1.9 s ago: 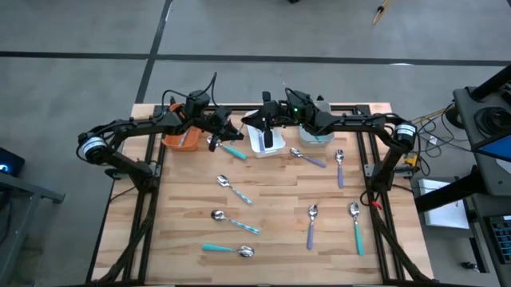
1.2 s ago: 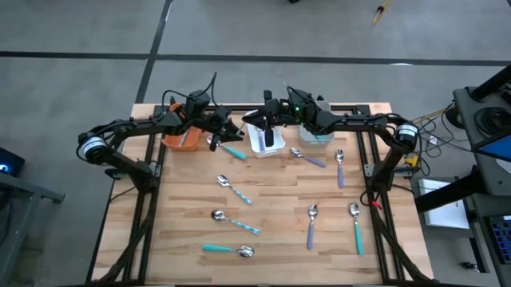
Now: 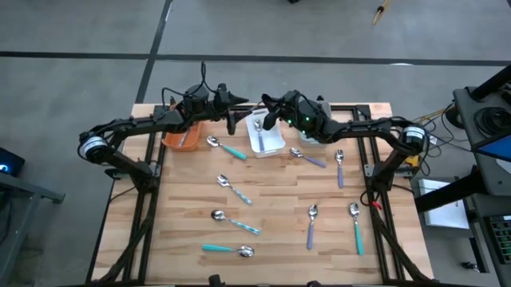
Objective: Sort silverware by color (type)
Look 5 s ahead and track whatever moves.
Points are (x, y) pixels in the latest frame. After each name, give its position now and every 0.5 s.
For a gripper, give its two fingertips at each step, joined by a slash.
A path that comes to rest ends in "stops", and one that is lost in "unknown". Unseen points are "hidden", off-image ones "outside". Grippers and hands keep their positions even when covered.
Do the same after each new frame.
spoon with pale patterned handle: (256, 106) (257, 103) (259, 100) (259, 99) (255, 96) (231, 107) (207, 117) (183, 128) (184, 129) stops
robot's left gripper: (249, 101)/(252, 111) (257, 100)/(260, 108) (255, 98)/(257, 101) (257, 98)/(258, 100) (253, 101)/(253, 101) (209, 107)/(209, 107) (183, 125)/(183, 125) (182, 129)/(182, 129) stops
robot's right gripper: (263, 97)/(263, 96) (262, 96)/(262, 95) (264, 93)/(264, 93) (264, 92)/(264, 92) (263, 94)/(266, 93) (272, 88)/(277, 85) (284, 82)/(288, 79) stops

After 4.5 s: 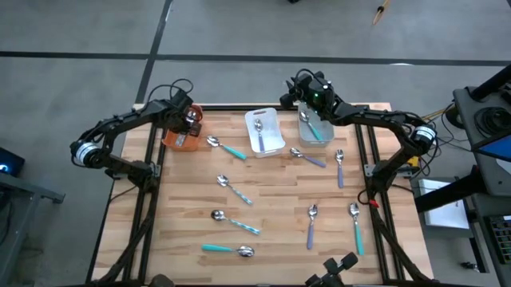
spoon with purple handle: (307, 158) (307, 158) (307, 158) (307, 158) (307, 158) (307, 158) (307, 158) (307, 158) (306, 159) (306, 159) (297, 151)
robot's left gripper: (184, 131)/(185, 131) (184, 130)/(185, 131) (183, 128)/(187, 130) (210, 104)/(213, 107) (223, 109)/(224, 113) (224, 110)/(225, 113) (224, 108)/(226, 112) (225, 106)/(226, 110) stops
robot's right gripper: (286, 81)/(290, 78) (286, 81)/(290, 78) (286, 81)/(290, 79) (279, 103)/(282, 101) (278, 140)/(280, 139) (311, 158)/(314, 156) (308, 162)/(313, 157) (309, 164)/(313, 160) (307, 165)/(308, 163) (306, 164)/(307, 162) (301, 157)/(302, 155)

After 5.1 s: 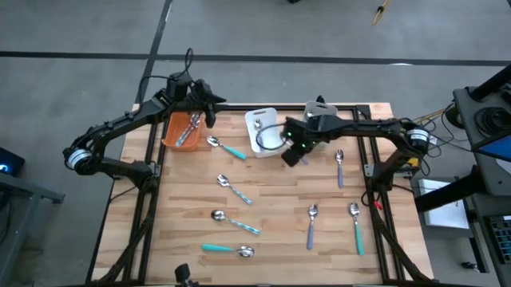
spoon with purple handle: (295, 149) (270, 132) (265, 130) (265, 130) (265, 129) (265, 131) (264, 133) stops
robot's right gripper: (295, 153)/(296, 152) (270, 136)/(271, 134) (264, 134)/(266, 133) (265, 134)/(267, 133) (265, 134)/(267, 134) (264, 137)/(266, 137) (265, 136)/(267, 136) (264, 136)/(268, 134) (264, 134)/(267, 130) (273, 149)/(275, 146) (293, 156)/(295, 153)

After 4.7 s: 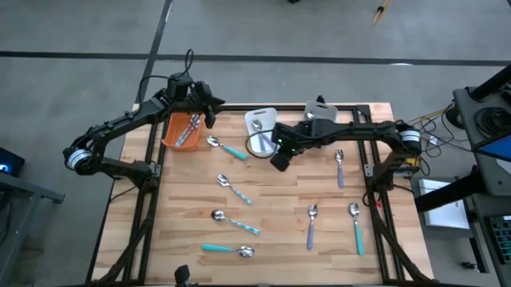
robot's right gripper: (281, 152)/(283, 150) (300, 154)/(303, 152) (308, 157)/(310, 155) (315, 154)/(318, 152) (322, 165)/(324, 163) (330, 173)/(331, 173) (346, 209)/(346, 209) (354, 217)/(354, 217) (355, 217)/(356, 216) (351, 226)/(360, 223) (354, 228)/(359, 225)

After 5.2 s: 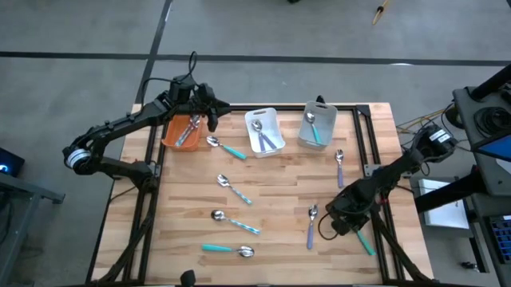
spoon with teal handle: (358, 232) (334, 220) (302, 171) (285, 143) (272, 127) (275, 116) (288, 112) (302, 108) (305, 109) (312, 114) (317, 120)
robot's right gripper: (358, 231)/(359, 230) (334, 220)/(335, 220) (299, 172)/(300, 171) (274, 145)/(274, 144) (265, 124)/(266, 123) (266, 113)/(266, 112) (267, 107)/(268, 107) (279, 98)/(279, 98) (289, 103)/(290, 102) (313, 110)/(313, 110) (316, 118)/(317, 117)

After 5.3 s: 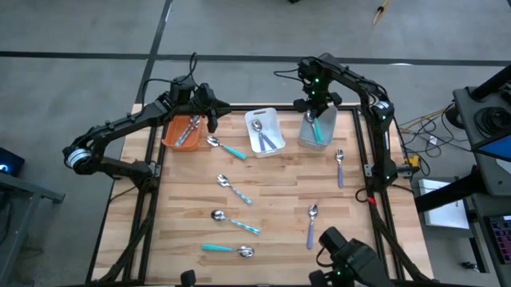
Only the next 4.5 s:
spoon with teal handle: (315, 122) (318, 123) (319, 120) (316, 110) (297, 99) (280, 109) (268, 116) (264, 117) stops
robot's left gripper: (229, 106)/(231, 111) (229, 107)/(231, 111) (229, 107)/(231, 111) (229, 107)/(231, 111) (234, 113)/(235, 117) (238, 114)/(239, 119) (247, 116)/(247, 121) (261, 123)/(260, 131) (262, 127)/(261, 129) (263, 127)/(263, 130)
robot's right gripper: (315, 119)/(316, 119) (317, 118)/(318, 118) (318, 117)/(319, 117) (313, 105)/(314, 105) (285, 92)/(286, 91) (272, 113)/(273, 112) (269, 114)/(269, 113) (260, 119)/(260, 118) (258, 120)/(259, 117) (255, 124)/(256, 117)

